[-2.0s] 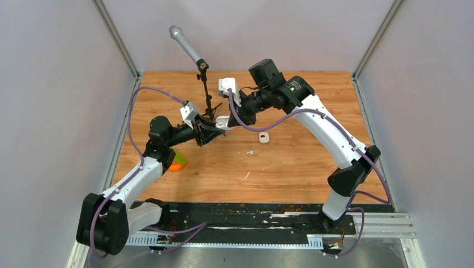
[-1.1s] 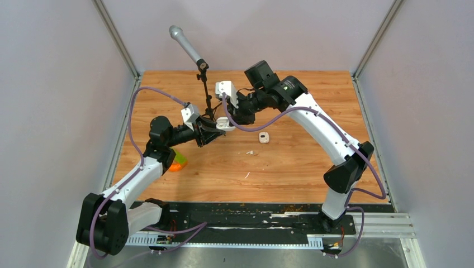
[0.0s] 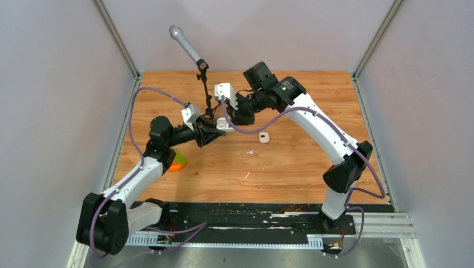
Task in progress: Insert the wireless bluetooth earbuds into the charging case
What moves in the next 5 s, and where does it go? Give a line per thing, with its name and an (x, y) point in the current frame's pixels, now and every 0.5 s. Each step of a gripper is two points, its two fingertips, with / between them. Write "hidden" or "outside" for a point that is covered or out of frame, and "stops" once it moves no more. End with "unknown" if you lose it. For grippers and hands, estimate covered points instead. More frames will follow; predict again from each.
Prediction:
white charging case: (225, 124) (225, 124) (225, 124) (226, 124) (226, 124) (226, 124) (223, 123) (221, 122) (221, 122) (218, 124) (194, 130)
robot's left gripper: (223, 127)/(225, 131) (224, 127)/(225, 131) (223, 127)/(225, 131) (223, 127)/(225, 130) (224, 127)/(225, 131) (224, 127)/(225, 131) (223, 126)/(225, 129) (221, 123)/(224, 126) (221, 124)/(224, 126) (216, 127)/(218, 129) (192, 134)/(195, 134)
robot's right gripper: (230, 125)/(230, 123) (231, 126)/(231, 124) (230, 127)/(230, 123) (233, 125)/(233, 120) (238, 127)/(239, 109) (235, 133)/(233, 115) (230, 136)/(227, 118) (229, 134)/(226, 116) (233, 133)/(233, 116) (253, 121)/(258, 105) (258, 118)/(264, 102)

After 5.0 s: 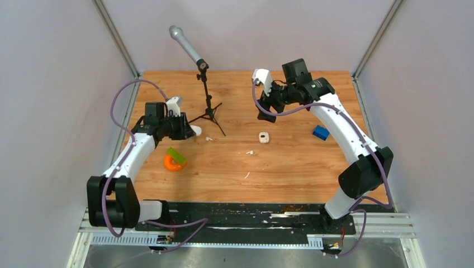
robot's left gripper: (192, 134)/(195, 134) (192, 140)/(196, 139) (188, 140)/(193, 137) (182, 138)/(189, 135) (187, 126)/(199, 130) (178, 143)/(195, 147) (180, 139)/(197, 142) (183, 136)/(199, 139) (185, 135)/(200, 139) (187, 136)/(202, 139) (193, 136)/(206, 142)
robot's right gripper: (258, 118)/(264, 102) (262, 116)/(268, 99) (264, 115)/(270, 98) (266, 113)/(274, 98) (276, 138)/(289, 133) (265, 131)/(276, 129) (257, 133)/(268, 131) (262, 140)/(271, 137) (263, 145)/(274, 140) (265, 144)/(273, 139) (267, 139)/(273, 133)

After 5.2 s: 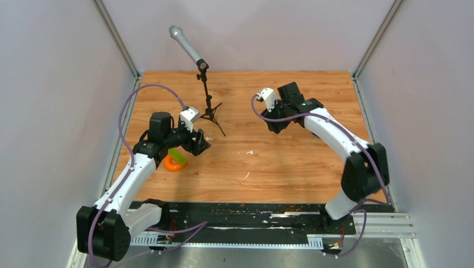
cream charging case: hidden hidden (251, 121) (245, 119) (243, 113) (242, 113) (239, 119) (243, 124) (245, 123) (248, 120) (250, 118)
robot's left gripper: (199, 135)/(211, 145) (224, 127)/(231, 140) (234, 116)/(241, 128) (241, 113)/(246, 124) (246, 117)/(248, 121) (246, 113)/(247, 116) (238, 121)/(239, 125) (246, 125)/(246, 130) (251, 123)/(251, 128) stops
robot's right gripper: (270, 129)/(276, 122) (267, 133)/(270, 121) (252, 131)/(252, 119) (246, 127)/(247, 115) (245, 122)/(246, 111) (246, 126)/(248, 106) (258, 126)/(260, 106) (250, 129)/(249, 119) (251, 128)/(251, 122) (254, 126)/(254, 121) (255, 123)/(255, 118)

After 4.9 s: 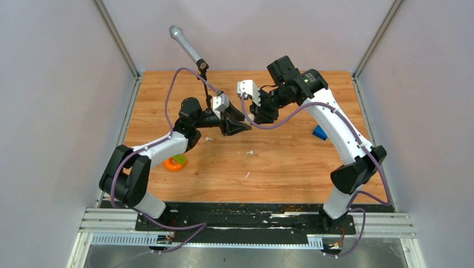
robot's right gripper: (255, 123)/(255, 118) (254, 124)/(254, 119) (254, 122)/(254, 117) (255, 126)/(255, 116) (255, 125)/(256, 116) (254, 121)/(256, 113) (255, 120)/(257, 111) (257, 122)/(258, 113) (257, 115)/(259, 107) (257, 113)/(259, 105) (255, 108)/(258, 99)

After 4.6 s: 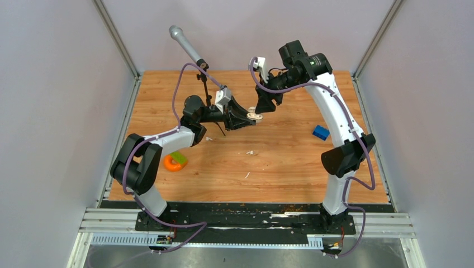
cream charging case: (254, 114) (252, 112) (249, 110) (235, 115) (224, 119) stops
robot's left gripper: (256, 119)/(256, 123) (256, 118)/(256, 122) (248, 112)/(249, 115) (231, 119)/(233, 123) (225, 124)/(227, 128) stops
robot's right gripper: (257, 112)/(259, 104) (256, 103)/(259, 93) (281, 105)/(286, 98) (269, 137)/(273, 134) (258, 145)/(263, 143) (251, 150)/(255, 149) stops

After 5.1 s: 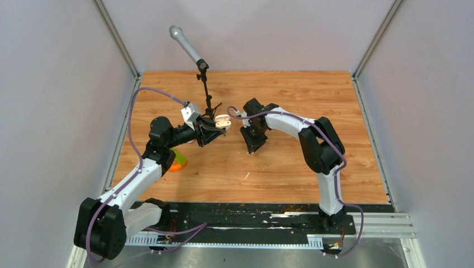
small white earbud: (250, 153) (255, 152) (264, 150) (268, 148) (268, 148) (268, 148) (264, 152) (259, 155) (255, 160) stops
robot's right gripper: (250, 152)/(254, 151) (251, 152)/(253, 151) (256, 135)/(257, 135) (266, 138)/(269, 135) (271, 148)/(271, 143) (272, 149)/(270, 143) (270, 154)/(268, 149) (264, 156)/(264, 154) (255, 156)/(255, 155) (262, 160)/(260, 154) (258, 159)/(254, 155)

